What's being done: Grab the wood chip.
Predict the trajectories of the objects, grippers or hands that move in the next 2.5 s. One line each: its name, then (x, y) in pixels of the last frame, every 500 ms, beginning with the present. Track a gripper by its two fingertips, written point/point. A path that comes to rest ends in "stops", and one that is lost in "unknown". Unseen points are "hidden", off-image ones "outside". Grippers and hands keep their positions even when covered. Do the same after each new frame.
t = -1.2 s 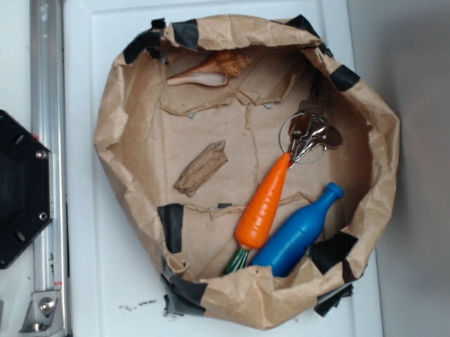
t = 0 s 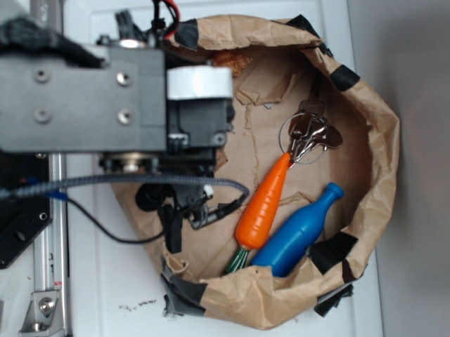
brown wood chip: (201, 168) (201, 168) (199, 164) (196, 159) (190, 152) (184, 145)
black robot gripper: (179, 179)/(179, 116) (210, 176)/(203, 121) (211, 171)/(200, 134) (207, 165)/(195, 141) (206, 159)/(193, 133) (204, 154)/(192, 125)

